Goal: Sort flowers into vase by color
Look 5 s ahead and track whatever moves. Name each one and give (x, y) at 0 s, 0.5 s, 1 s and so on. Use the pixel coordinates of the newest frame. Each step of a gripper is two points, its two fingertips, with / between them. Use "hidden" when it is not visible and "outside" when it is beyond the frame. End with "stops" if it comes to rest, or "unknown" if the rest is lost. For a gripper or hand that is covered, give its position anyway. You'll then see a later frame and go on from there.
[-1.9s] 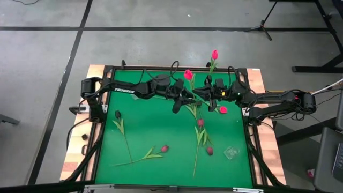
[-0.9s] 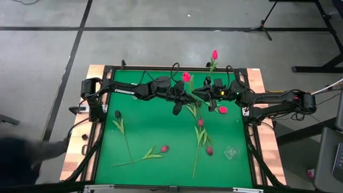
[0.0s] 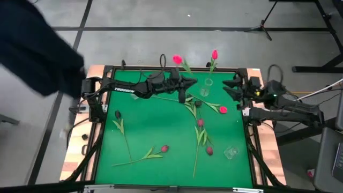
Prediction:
bright pink tulip: (185, 67) (197, 64) (199, 62) (202, 68) (202, 68) (202, 68) (202, 65) (203, 66) (203, 69) (203, 73) (203, 75)
robot's left gripper: (197, 80)/(197, 80) (205, 73)/(205, 73) (203, 70)/(203, 70) (204, 76)/(204, 76) (204, 76)/(204, 76) (204, 77)/(204, 77) (205, 75)/(205, 75) (206, 75)/(206, 75) (206, 78)/(206, 78) (206, 79)/(206, 80) (202, 78)/(204, 81)

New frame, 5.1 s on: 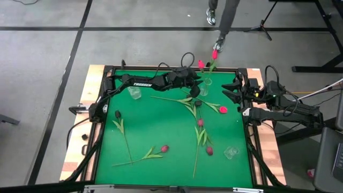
bright pink tulip: (210, 104) (210, 104) (210, 104) (210, 104) (210, 104) (210, 104) (209, 104) (209, 104) (207, 102) (202, 101) (194, 105)
robot's left gripper: (201, 78)/(203, 81) (197, 79)/(199, 83) (195, 84)/(196, 88) (178, 94)/(178, 98) (166, 94)/(167, 98) (165, 95)/(165, 100) (165, 95)/(165, 100) (165, 95)/(165, 100) (165, 95)/(165, 100) (164, 92)/(165, 97) (166, 96)/(167, 101)
robot's right gripper: (222, 91)/(221, 86) (221, 91)/(220, 87) (221, 93)/(220, 88) (213, 93)/(214, 89) (205, 101)/(207, 97) (209, 104)/(212, 100) (209, 104)/(211, 101) (209, 104)/(209, 103) (209, 102)/(209, 102) (203, 101)/(203, 101) (196, 104)/(196, 104)

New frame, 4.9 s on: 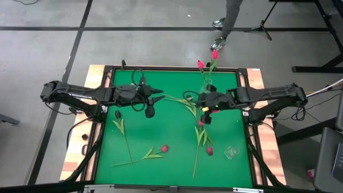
bright pink tulip: (195, 104) (190, 107) (188, 107) (188, 107) (187, 107) (187, 106) (192, 96) (196, 77) (195, 76) (197, 84) (198, 87)
robot's left gripper: (164, 93)/(165, 97) (176, 101)/(177, 106) (180, 102)/(180, 106) (180, 103)/(180, 107) (181, 107)/(181, 107) (182, 105)/(182, 105) (185, 98)/(185, 98) (190, 84)/(190, 84) (188, 85)/(188, 85) (191, 94)/(191, 94) (192, 93)/(192, 93)
robot's right gripper: (196, 104)/(196, 104) (194, 108)/(194, 107) (191, 109)/(191, 109) (190, 111)/(190, 110) (189, 111)/(189, 110) (189, 111)/(190, 109) (201, 103)/(202, 94) (226, 103)/(227, 93) (206, 104)/(209, 95) (195, 99)/(197, 91) (191, 98)/(192, 89)

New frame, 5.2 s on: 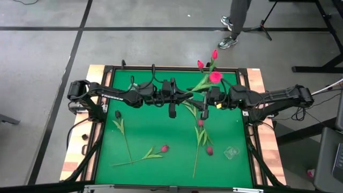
bright pink tulip: (199, 87) (199, 87) (199, 89) (204, 86) (222, 78) (241, 72) (229, 68) (219, 68) (214, 69) stops
robot's left gripper: (192, 95)/(192, 95) (193, 94)/(193, 94) (193, 95)/(193, 95) (189, 95)/(189, 99) (174, 93)/(175, 98) (162, 80)/(164, 86) (161, 80)/(162, 85) (160, 80)/(162, 85) (158, 79)/(161, 84) (169, 94)/(171, 99) (178, 99)/(179, 103)
robot's right gripper: (186, 99)/(187, 90) (185, 96)/(187, 89) (186, 91)/(186, 91) (190, 87)/(190, 87) (216, 73)/(216, 73) (228, 73)/(228, 73) (220, 71)/(220, 71) (214, 72)/(214, 72) (209, 78)/(213, 74) (218, 76)/(223, 72) (221, 79)/(225, 75)

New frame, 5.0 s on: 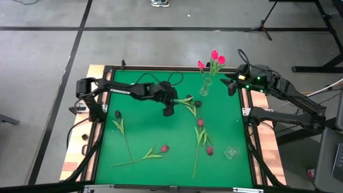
black tulip: (181, 101) (181, 101) (181, 101) (181, 101) (180, 99) (177, 95) (167, 81) (161, 81) (160, 86) stops
robot's left gripper: (178, 99)/(179, 104) (178, 99)/(179, 103) (178, 98)/(179, 102) (180, 100)/(181, 104) (178, 101)/(178, 101) (176, 97)/(176, 97) (168, 77)/(168, 78) (159, 89)/(159, 90) (159, 91)/(159, 92) (160, 91)/(160, 92) (161, 93)/(161, 94)
robot's right gripper: (221, 79)/(225, 75) (221, 80)/(225, 75) (221, 79)/(225, 75) (221, 80)/(225, 76) (220, 81)/(224, 77) (220, 82)/(222, 77) (214, 85)/(214, 78) (175, 95)/(176, 87) (156, 103)/(156, 95) (153, 101)/(153, 94) (153, 100)/(153, 93)

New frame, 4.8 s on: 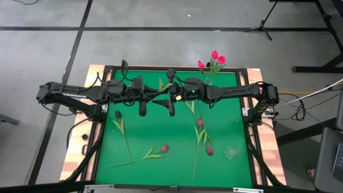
black tulip: (162, 87) (162, 88) (163, 87) (157, 81) (146, 73) (143, 69) (142, 68) (139, 70) (138, 72) (140, 72) (141, 72)
robot's left gripper: (161, 93)/(161, 93) (161, 93)/(161, 94) (160, 92)/(160, 95) (135, 80)/(136, 84) (121, 75)/(121, 79) (119, 77)/(120, 81) stops
robot's right gripper: (153, 101)/(153, 93) (153, 98)/(153, 95) (153, 96)/(153, 95) (152, 85)/(152, 84) (137, 79)/(137, 79) (138, 73)/(138, 73) (138, 76)/(138, 75) (135, 78)/(135, 78) (136, 79)/(136, 79) (137, 80)/(137, 79) (137, 83)/(138, 79)

